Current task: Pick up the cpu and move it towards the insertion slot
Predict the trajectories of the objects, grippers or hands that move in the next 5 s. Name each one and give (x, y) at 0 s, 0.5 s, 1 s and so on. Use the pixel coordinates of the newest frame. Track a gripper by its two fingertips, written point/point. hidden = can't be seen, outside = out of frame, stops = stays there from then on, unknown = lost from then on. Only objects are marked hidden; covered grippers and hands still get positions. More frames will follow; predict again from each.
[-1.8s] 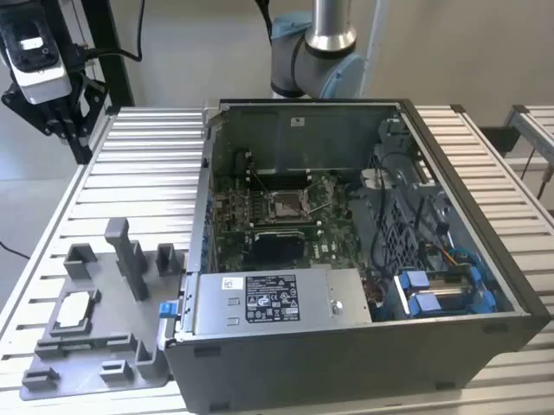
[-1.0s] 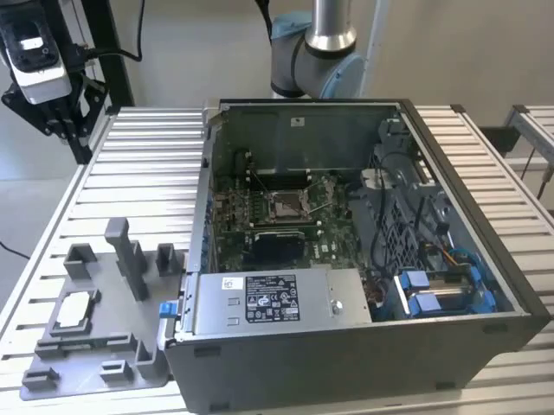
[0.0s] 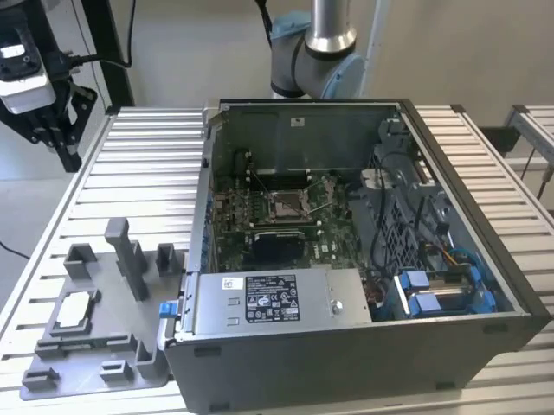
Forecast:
gripper: (67, 221)/(67, 221) (60, 233)/(60, 233) (51, 244)/(51, 244) (44, 251)/(44, 251) (37, 255)/(37, 255) (33, 257)/(33, 257) (32, 257)/(32, 257) (32, 257)/(32, 257) (60, 245)/outside (74, 239)/outside (74, 239)/outside

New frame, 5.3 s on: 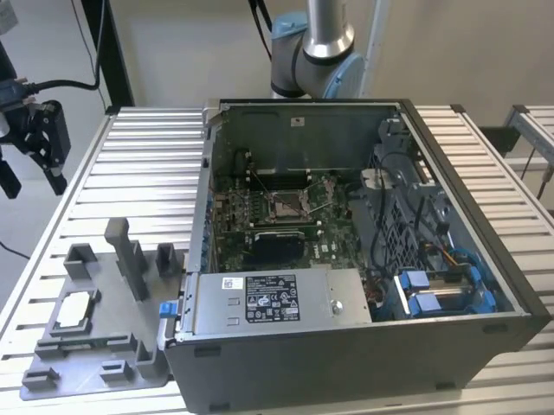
gripper: (74, 239)/outside (74, 239)/outside (76, 244)/outside (78, 249)/outside (80, 255)/outside (82, 260)/outside (83, 264)/outside (85, 268)/outside (86, 272)/outside (87, 274)/(1, 298) (88, 277)/(3, 301)

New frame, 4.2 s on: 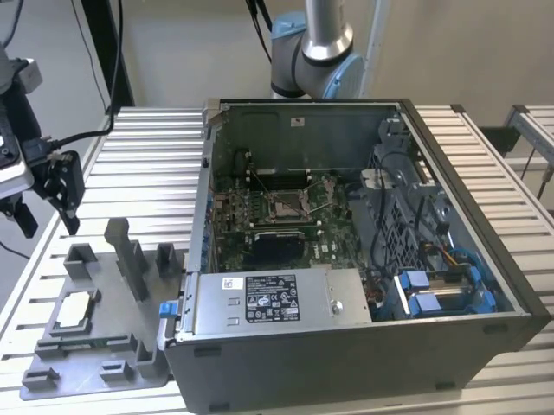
gripper: (87, 273)/outside (88, 275)/(2, 299) (89, 278)/(4, 302) (91, 284)/(6, 309) (93, 292)/(9, 317) (94, 300)/(10, 325) (92, 306)/(10, 332) (92, 312)/(10, 337) (94, 317)/(13, 342) (96, 322)/(16, 347) (97, 326)/(19, 352)

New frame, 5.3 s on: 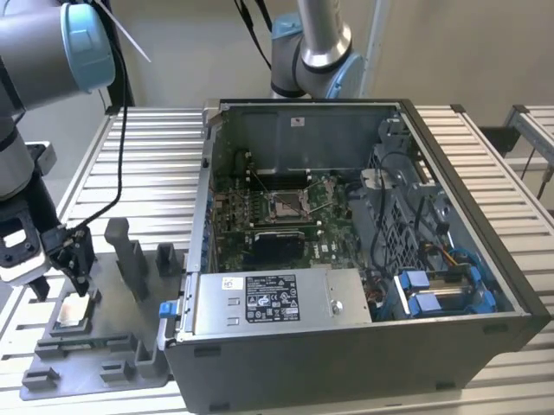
gripper: (98, 328)/(21, 353) (99, 330)/(22, 356) (100, 333)/(25, 359) (101, 335)/(27, 360) (102, 336)/(28, 362) (102, 337)/(29, 362) (102, 337)/(30, 363) (103, 338)/(30, 363) (103, 338)/(30, 364) (81, 349)/(56, 357) (70, 354)/(70, 354)

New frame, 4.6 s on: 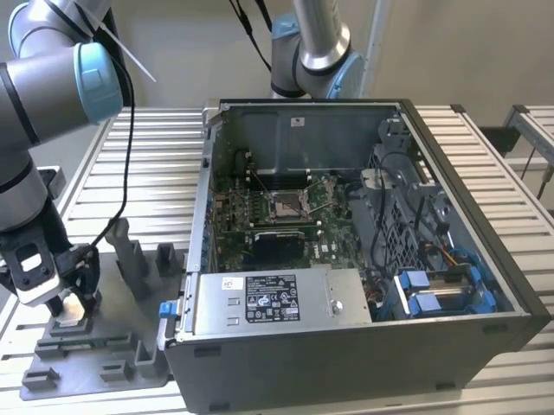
silver square CPU: (74, 309) (74, 309) (71, 306) (66, 299) (60, 292) (52, 281) (44, 270) (36, 258) (27, 244) (17, 230) (8, 216)
gripper: (70, 354)/(70, 354) (70, 354)/(70, 354) (70, 354)/(70, 354) (66, 349)/(66, 349) (61, 342)/(61, 342) (55, 336)/(55, 336) (49, 328)/(49, 328) (43, 320)/(43, 320) (36, 312)/(36, 312) (28, 302)/(28, 302) (20, 292)/(20, 292)

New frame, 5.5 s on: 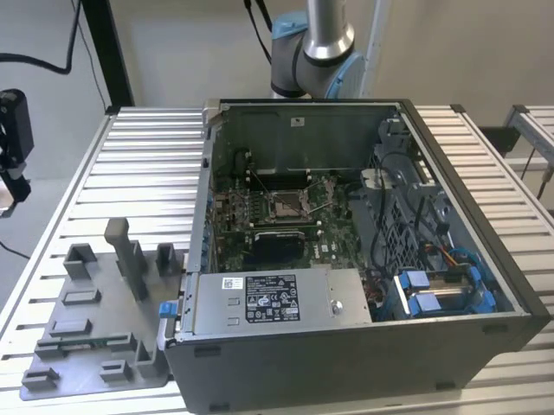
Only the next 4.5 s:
silver square CPU: (0, 200) (0, 195) (7, 194) (19, 194) (39, 193) (59, 192) (68, 192) (70, 192) (73, 192) (77, 192)
gripper: (11, 280)/(11, 280) (8, 277)/(8, 277) (26, 273)/(26, 273) (54, 267)/(54, 267) (81, 261)/(81, 261) (106, 255)/(106, 255) (116, 253)/(116, 253) (117, 253)/(117, 253) (117, 252)/(117, 252) (125, 251)/(125, 251)

